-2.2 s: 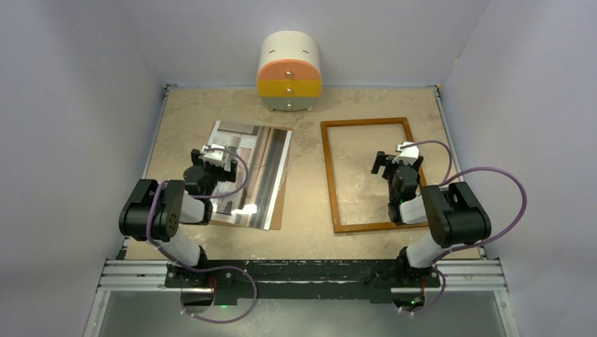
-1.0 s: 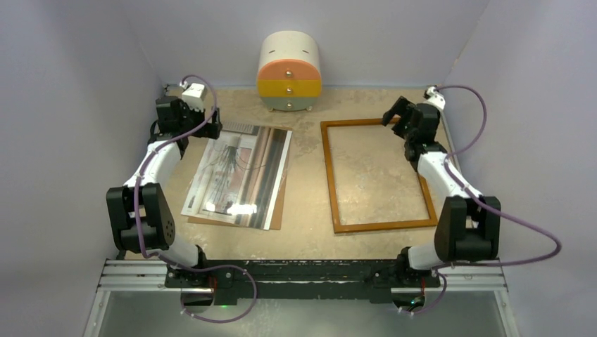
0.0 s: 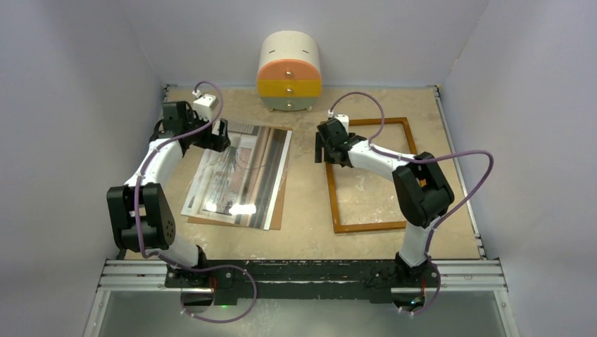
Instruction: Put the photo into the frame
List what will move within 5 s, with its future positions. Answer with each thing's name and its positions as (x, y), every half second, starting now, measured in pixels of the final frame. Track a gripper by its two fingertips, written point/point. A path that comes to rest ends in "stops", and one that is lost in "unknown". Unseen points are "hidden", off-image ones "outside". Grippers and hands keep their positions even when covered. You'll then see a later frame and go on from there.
wooden picture frame: (374, 172) (374, 172) (359, 171) (342, 168) (312, 161) (295, 156) (303, 156) (315, 156) (326, 156) (336, 156) (329, 162)
robot's left gripper: (207, 135)/(230, 143) (212, 138)/(235, 147) (216, 143)/(238, 152) (217, 144)/(238, 154) (220, 132)/(241, 143) (237, 120)/(258, 133) (266, 108)/(287, 126) (287, 104)/(308, 123) (287, 103)/(309, 122) (280, 123)/(300, 141) (266, 138)/(285, 156)
robot's right gripper: (322, 157)/(343, 157) (319, 172)/(334, 172) (321, 174)/(326, 174) (297, 153)/(302, 154) (275, 130)/(280, 132) (268, 122)/(271, 125) (291, 122)/(293, 127) (306, 120)/(318, 130) (324, 123)/(336, 126) (352, 129)/(359, 129) (359, 141)/(365, 142)

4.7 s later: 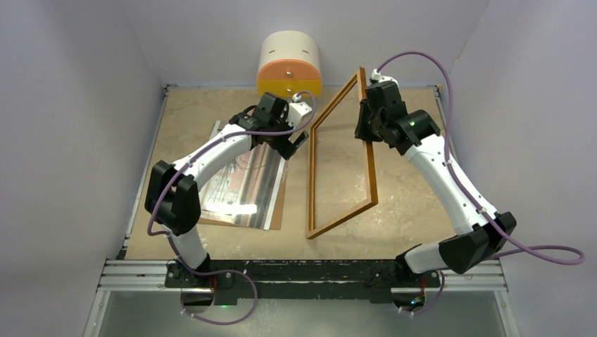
wooden picture frame: (338, 157) (322, 166) (318, 173) (316, 177) (316, 182) (323, 183) (330, 184) stops
printed photo: (240, 173) (234, 173) (228, 173) stops
brown backing board: (243, 176) (237, 176) (230, 176) stops
clear plastic sheet: (240, 173) (234, 173) (228, 173) stops
robot's left gripper: (275, 133)/(294, 152) (262, 143)/(280, 162) (251, 150)/(267, 170) (248, 154)/(264, 175) (249, 154)/(263, 175) (253, 155)/(267, 177) (265, 158)/(277, 181) (248, 125)/(266, 145) (149, 122)/(174, 132) (142, 139)/(165, 149) (151, 147)/(173, 156)
robot's right gripper: (358, 132)/(364, 132) (359, 156)/(365, 157) (362, 171)/(367, 171) (361, 183)/(366, 183) (358, 185)/(368, 185) (360, 182)/(372, 182) (371, 179)/(382, 181) (355, 143)/(375, 150) (262, 152)/(280, 154) (258, 171)/(276, 173) (262, 167)/(279, 172)

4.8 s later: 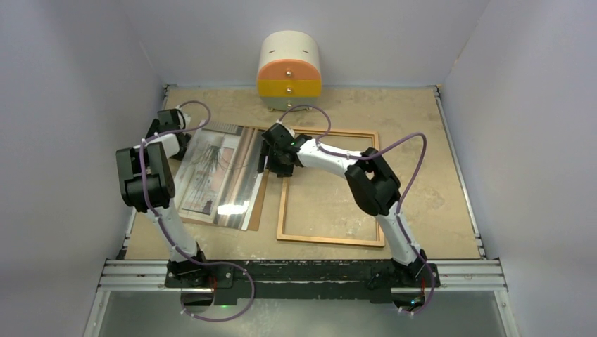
clear plastic sheet: (224, 173) (225, 174) (228, 176) (229, 176) (230, 176) (231, 176) (231, 175) (246, 173) (288, 169) (300, 176) (293, 183)
robot's left gripper: (148, 147)/(170, 156) (160, 148)/(182, 157) (169, 150)/(191, 159) (169, 148)/(190, 159) (170, 148)/(191, 159) (172, 147)/(192, 158) (172, 147)/(192, 158) (174, 147)/(194, 158) (159, 130)/(183, 141) (228, 137)/(244, 155) (237, 146)/(250, 165)
robot's right gripper: (261, 171)/(279, 174) (268, 157)/(284, 165) (270, 153)/(284, 161) (277, 144)/(291, 153) (273, 141)/(285, 150) (271, 139)/(282, 148) (266, 132)/(276, 141) (260, 143)/(262, 145) (280, 136)/(280, 136) (341, 158)/(348, 161) (344, 163)/(366, 174)

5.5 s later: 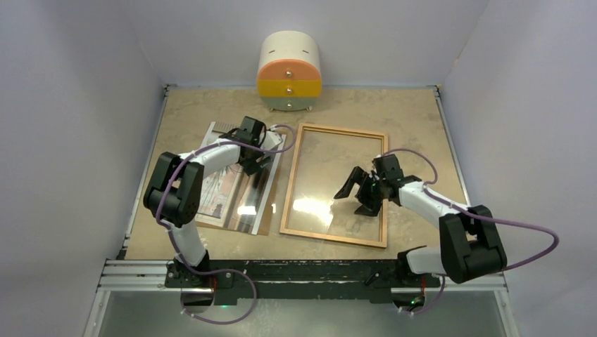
printed photo: (233, 176) (233, 176) (233, 176) (233, 176) (233, 176) (233, 176) (233, 176) (233, 176) (233, 176) (233, 176) (216, 174)
brown backing board: (233, 179) (233, 179) (233, 179) (233, 179) (233, 179) (233, 179) (233, 179) (233, 179) (233, 179) (233, 179) (219, 176)
clear plastic sheet: (293, 183) (292, 183) (292, 183) (289, 182) (300, 178) (312, 177) (322, 178) (333, 179) stops
robot's left gripper: (237, 149)/(250, 168) (237, 148)/(250, 168) (237, 147)/(251, 167) (237, 147)/(251, 167) (238, 147)/(251, 167) (241, 131)/(256, 151) (249, 137)/(263, 157) (255, 140)/(268, 160) (264, 145)/(276, 166) (270, 151)/(282, 171) (260, 146)/(272, 167)
robot's right gripper: (336, 197)/(354, 211) (324, 196)/(335, 209) (321, 189)/(326, 198) (319, 183)/(320, 185) (316, 184)/(316, 184) (333, 157)/(333, 157) (351, 173)/(351, 173) (359, 175)/(359, 175) stops

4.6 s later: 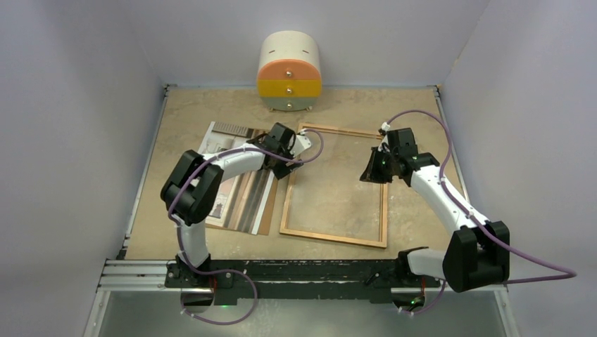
wooden picture frame: (338, 182) (338, 182) (338, 182) (339, 183) (335, 185) (323, 185) (316, 186) (312, 187) stops
printed photo: (233, 176) (210, 173) stops
brown backing board: (233, 179) (214, 175) stops
clear plastic sheet: (336, 180) (334, 180) (339, 180) (340, 180) (336, 182) (325, 182) (319, 180) (312, 173) (309, 156) (307, 182) (308, 186)
robot's left gripper: (269, 151)/(281, 171) (246, 145)/(260, 165) (270, 149)/(282, 170) (279, 154)/(292, 172) (282, 158)/(296, 175) (269, 163)/(283, 180) (260, 159)/(275, 176) (236, 146)/(253, 163) (219, 145)/(237, 160) (214, 143)/(233, 156) (224, 157)/(241, 172)
robot's right gripper: (362, 178)/(362, 178) (360, 179)/(360, 179) (367, 177)/(367, 177) (366, 178)/(366, 178) (364, 181)/(364, 181) (355, 179)/(355, 179) (348, 177)/(348, 177) (338, 174)/(338, 174) (322, 140)/(322, 140) (325, 175)/(325, 175) (329, 181)/(329, 181)

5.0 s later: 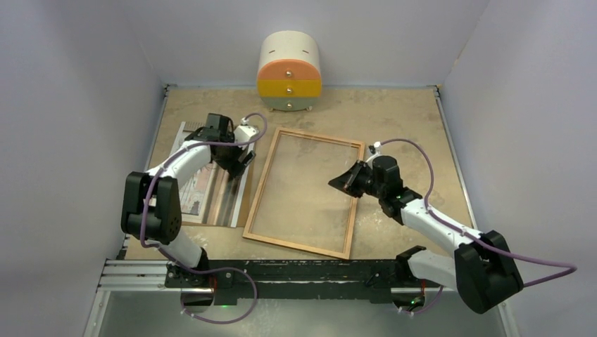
robot's left gripper: (226, 158)/(242, 173) (232, 161)/(247, 177) (235, 163)/(249, 179) (236, 162)/(250, 178) (242, 164)/(254, 179) (245, 169)/(255, 182) stops
robot's right gripper: (329, 182)/(329, 182) (331, 188)/(331, 188) (334, 192)/(334, 192) (334, 186)/(334, 186) (327, 180)/(327, 180) (325, 176)/(325, 176) (326, 178)/(326, 178) (330, 187)/(330, 187) (329, 187)/(329, 187) (329, 190)/(330, 191) (324, 186)/(336, 192)

